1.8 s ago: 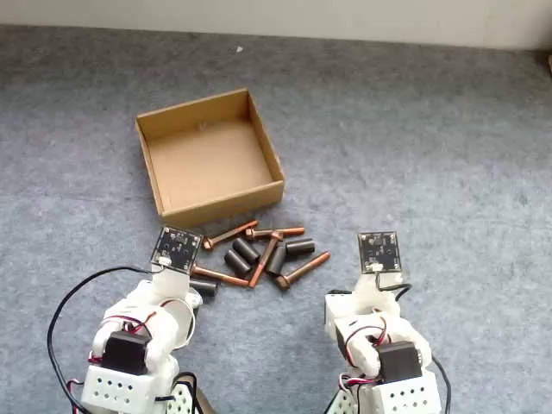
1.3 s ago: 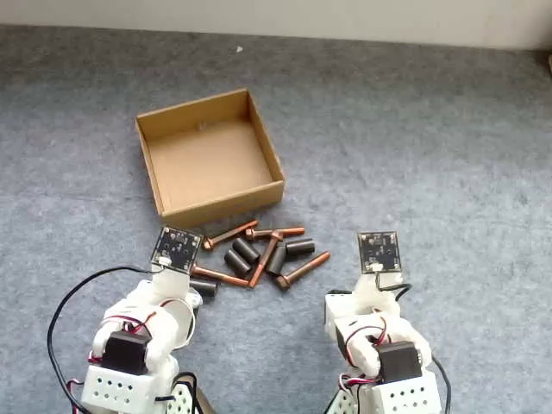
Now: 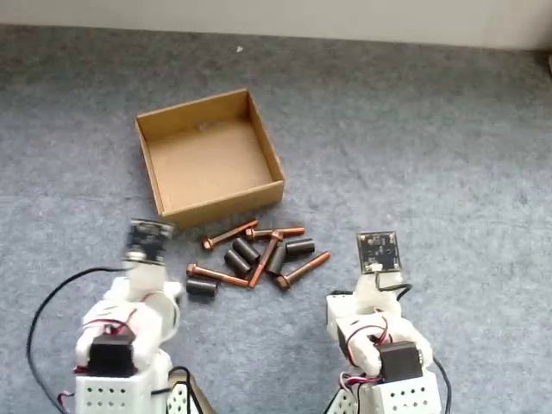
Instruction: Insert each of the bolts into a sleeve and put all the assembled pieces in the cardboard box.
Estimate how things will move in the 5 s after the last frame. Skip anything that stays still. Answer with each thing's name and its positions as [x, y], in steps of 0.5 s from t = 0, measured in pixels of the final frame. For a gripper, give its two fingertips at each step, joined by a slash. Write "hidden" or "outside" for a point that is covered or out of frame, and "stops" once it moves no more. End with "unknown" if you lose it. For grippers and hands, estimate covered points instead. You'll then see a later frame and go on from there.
black sleeve: [277, 260] [277, 260] [277, 260] hidden hidden hidden hidden hidden hidden [339, 228] [358, 227]
left gripper: [148, 295]/[157, 296] [140, 294]/[149, 295] [134, 294]/[142, 295] [134, 294]/[142, 295] [134, 294]/[142, 295] [134, 294]/[142, 295] [134, 294]/[142, 295] [134, 294]/[143, 295] [131, 287]/[140, 288] [132, 261]/[142, 263] [192, 246]/[229, 256]
right gripper: [356, 309]/[365, 308] [345, 292]/[354, 289] [322, 272]/[334, 267] [276, 257]/[300, 248] [269, 260]/[298, 258] [267, 260]/[294, 258] [266, 260]/[289, 259] [268, 261]/[287, 260] [288, 253]/[306, 253] [329, 229]/[348, 232] [347, 225]/[368, 232]

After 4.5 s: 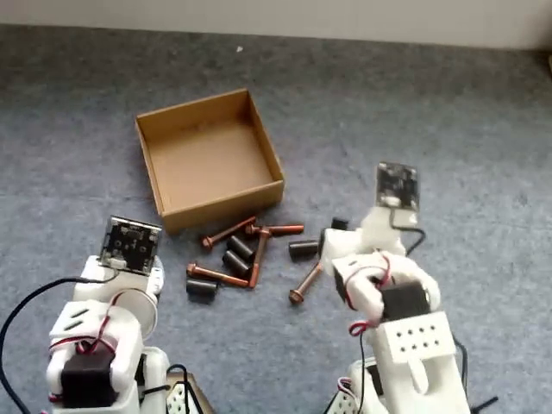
black sleeve: [339, 228] [358, 227] [366, 223] [367, 222] [366, 225] [352, 224] [301, 230] [248, 244] [234, 244] [231, 247] [238, 246]
copper bolt: [259, 257] [259, 257] [259, 257] [260, 257] [259, 255] [251, 239] [228, 214] [208, 209] [207, 206] [213, 208] [229, 218]
left gripper: [132, 261]/[142, 263] [192, 246]/[229, 256] [229, 245]/[261, 255] [251, 244]/[266, 249] [256, 240]/[267, 244] [247, 225]/[260, 228] [218, 202]/[235, 203] [195, 194]/[215, 193] [193, 193]/[214, 191] [200, 195]/[222, 194] [215, 206]/[240, 211]
right gripper: [329, 229]/[348, 232] [347, 225]/[368, 232] [354, 220]/[376, 229] [355, 219]/[377, 228] [354, 223]/[376, 231] [340, 223]/[362, 228] [290, 234]/[311, 228] [237, 252]/[257, 235] [223, 255]/[242, 233] [220, 259]/[238, 235] [226, 255]/[245, 233]

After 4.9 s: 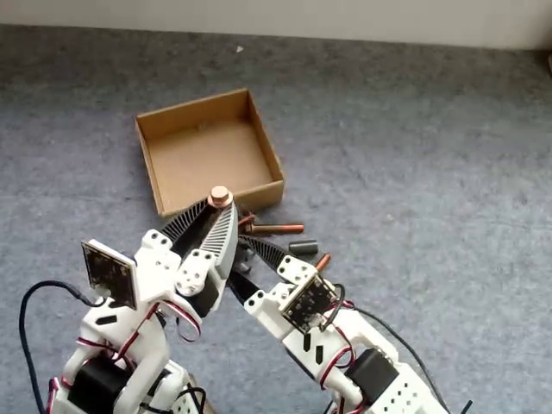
cardboard box: [210, 159] [210, 159] [210, 159] [210, 159] [210, 159] [210, 159] [212, 160] [225, 168] [229, 170] stops
black sleeve: [235, 248] [254, 239] [283, 236] [295, 223] [261, 143] hidden [249, 172] [275, 169] hidden hidden [285, 171]
copper bolt: [223, 213] [254, 235] [283, 233] [295, 221] [261, 141] [251, 153] [246, 160] [271, 162] [277, 162] stops
left gripper: [210, 200]/[232, 201] [231, 229]/[274, 249] [166, 230]/[214, 235] [135, 234]/[153, 232] [135, 235]/[141, 235] [135, 235]/[141, 235] [135, 235]/[141, 235] [135, 235]/[141, 235] [135, 235]/[154, 232] [135, 235]/[160, 231] [135, 235]/[160, 231]
right gripper: [223, 259]/[241, 235] [242, 241]/[265, 224] [271, 235]/[294, 226] [282, 223]/[305, 216] [250, 145]/[272, 140] [243, 161]/[263, 157] [251, 174]/[272, 170] [290, 172]/[313, 168] [289, 167]/[314, 163] [285, 164]/[310, 160] [289, 148]/[312, 145]

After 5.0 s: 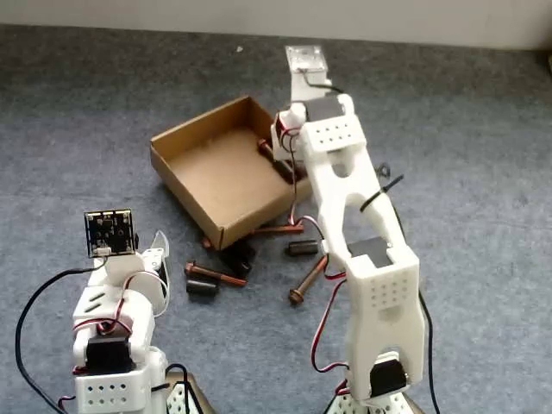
cardboard box: [230, 171] [231, 171] [233, 169] [230, 171] [226, 160] [258, 149] stops
black sleeve: [285, 171] [286, 170] [286, 169] [287, 170] [272, 159] [265, 175] [261, 180] [260, 181] hidden hidden hidden
copper bolt: [279, 163] [280, 163] [280, 161] [280, 162] [266, 152] [257, 166] [250, 173] stops
right gripper: [289, 148]/[312, 145] [288, 149]/[304, 146] [292, 150]/[303, 147] [292, 152]/[301, 148] [294, 146]/[303, 143] [323, 146]/[331, 144] [326, 142]/[346, 141] [318, 190]/[342, 181] [307, 227]/[328, 212] [298, 257]/[316, 237] [297, 257]/[311, 239]

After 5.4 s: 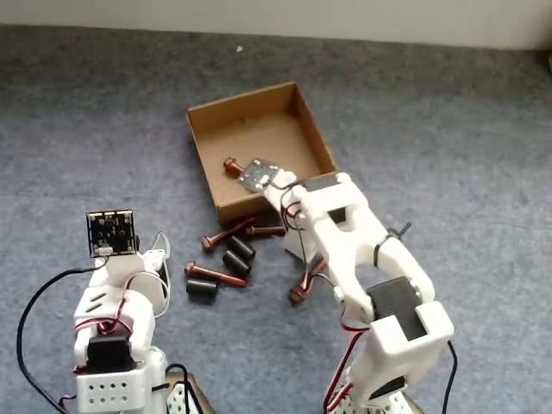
black sleeve: hidden hidden hidden hidden hidden [402, 218] [402, 218] [402, 218] [398, 218] [388, 216] [355, 219]
copper bolt: [216, 275] [216, 275] [216, 275] [216, 275] [216, 275] [216, 275] [216, 274] [207, 273] [192, 272] [193, 260] [187, 235]
black sleeve: [202, 288] [202, 288] [202, 288] [202, 288] [202, 288] [202, 288] [202, 288] [199, 291] [192, 298] [188, 305] [185, 310]
left gripper: [135, 235]/[160, 232] [135, 234]/[160, 229] [160, 234]/[195, 235] [171, 243]/[203, 244] [182, 252]/[211, 253] [193, 260]/[219, 261] [193, 265]/[216, 267] [186, 270]/[205, 271] [180, 265]/[194, 263] [183, 250]/[196, 249] [178, 224]/[192, 223]
right gripper: [298, 256]/[310, 240] [315, 241]/[332, 234] [362, 229]/[380, 235] [372, 223]/[390, 233] [382, 218]/[400, 230] [392, 213]/[410, 227] [392, 213]/[410, 227] [392, 213]/[410, 227] [388, 213]/[406, 226] [377, 212]/[396, 223] [344, 217]/[364, 222]

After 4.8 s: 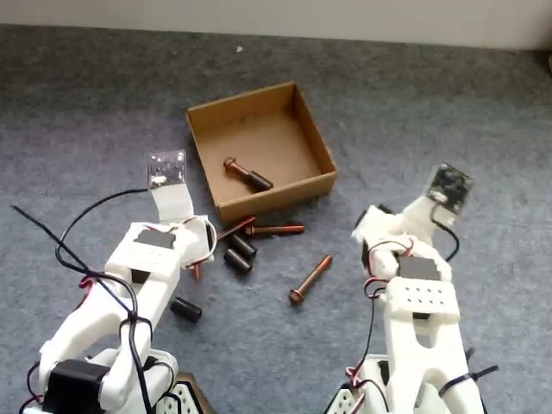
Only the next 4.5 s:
black sleeve: [382, 216] [314, 224] [247, 233] [241, 234] [236, 235] [238, 232] [253, 222] [270, 211] [290, 190] [260, 110]
copper bolt: [193, 254] [177, 207] [160, 160] [186, 176] [211, 192] [231, 203] [247, 207] [271, 209] [290, 187] [260, 107]
left gripper: [185, 241]/[198, 241] [168, 198]/[183, 198] [152, 156]/[168, 154] [177, 171]/[193, 171] [202, 185]/[218, 187] [221, 198]/[238, 200] [219, 206]/[243, 208] [197, 210]/[235, 214] [115, 225]/[124, 223] [111, 228]/[119, 226]
right gripper: [371, 211]/[391, 221] [303, 225]/[323, 223] [235, 238]/[256, 226] [231, 241]/[250, 227] [227, 243]/[244, 228] [230, 241]/[246, 224] [244, 228]/[262, 213] [258, 212]/[281, 204] [274, 191]/[301, 186] [247, 111]/[271, 105]

